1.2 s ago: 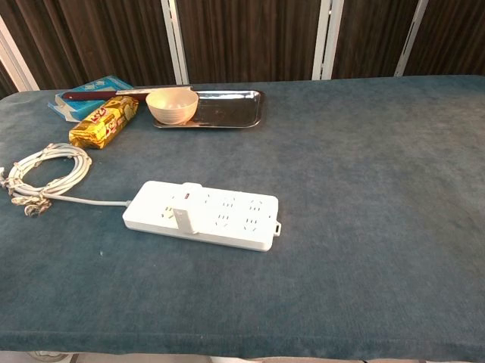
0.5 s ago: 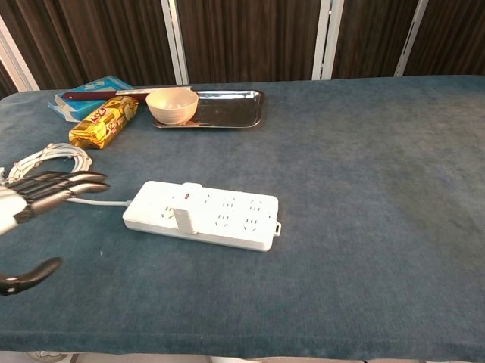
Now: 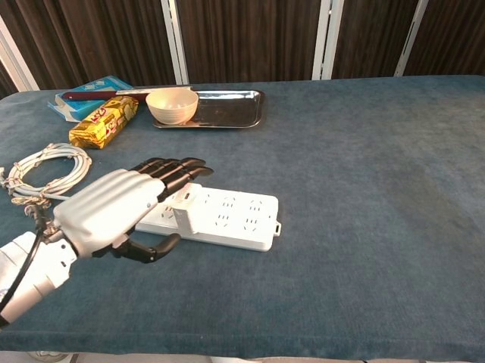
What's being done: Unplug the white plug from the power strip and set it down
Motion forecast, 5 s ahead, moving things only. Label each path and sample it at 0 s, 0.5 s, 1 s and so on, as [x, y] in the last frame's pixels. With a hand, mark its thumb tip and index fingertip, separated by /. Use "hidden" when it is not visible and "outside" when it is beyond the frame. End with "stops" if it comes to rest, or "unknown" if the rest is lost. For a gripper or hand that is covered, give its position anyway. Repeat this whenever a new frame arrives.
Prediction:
white plug adapter: [188, 216] [188, 216] [188, 213] [188, 213] [191, 211] [191, 214] [191, 214] [191, 219] [174, 200] [109, 195] [58, 225]
white power strip: [201, 216] [201, 216] [200, 213] [200, 213] [202, 213] [202, 215] [204, 216] [206, 226] stops
left robot hand: [179, 237]/[212, 172] [197, 234]/[226, 174] [197, 232]/[225, 177] [193, 231]/[223, 173] [195, 230]/[219, 192] [195, 233]/[216, 198] [194, 234]/[213, 207] [196, 238]/[215, 213] [180, 220]/[198, 194] [116, 218]/[134, 192] [60, 252]/[86, 195]
right robot hand: outside outside outside outside [473, 225]/[450, 125] [395, 241]/[338, 164] [287, 244]/[236, 213] [274, 253]/[221, 227] [283, 230]/[229, 207] [340, 166]/[280, 132] [424, 149]/[356, 101]

